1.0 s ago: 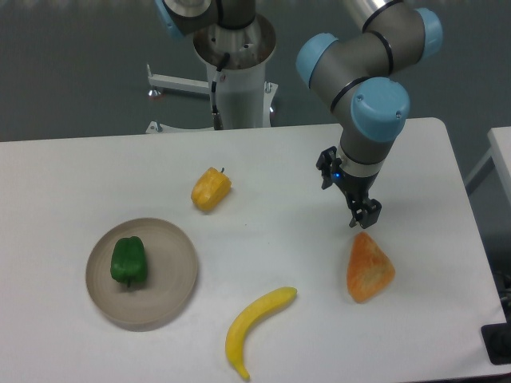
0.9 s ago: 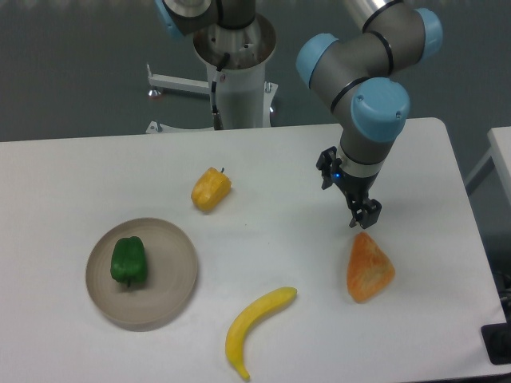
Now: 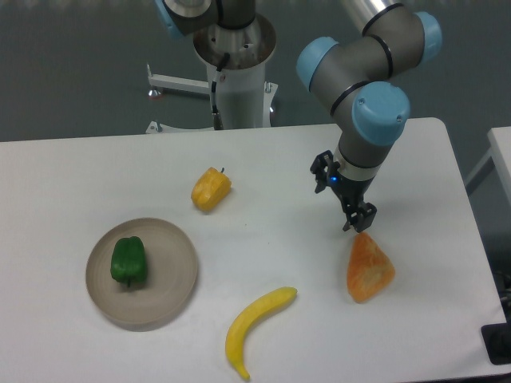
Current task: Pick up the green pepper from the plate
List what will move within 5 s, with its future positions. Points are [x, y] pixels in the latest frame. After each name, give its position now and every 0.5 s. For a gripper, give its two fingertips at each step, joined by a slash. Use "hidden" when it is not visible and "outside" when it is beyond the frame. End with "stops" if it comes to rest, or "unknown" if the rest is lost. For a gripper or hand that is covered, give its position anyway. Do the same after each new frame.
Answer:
green pepper: [129, 260] [129, 260] [129, 260] [128, 260] [128, 261] [127, 261] [151, 255] [216, 243] [306, 215] [339, 197] [340, 199]
gripper: [349, 226]/[322, 192] [269, 238]/[239, 205] [205, 234]/[169, 210] [160, 248]/[117, 238] [153, 252]/[110, 242] [149, 260]/[107, 251] [138, 252]/[133, 251] [221, 238]/[215, 237] [308, 213]/[303, 210] [348, 195]/[344, 190] [348, 200]/[343, 194]

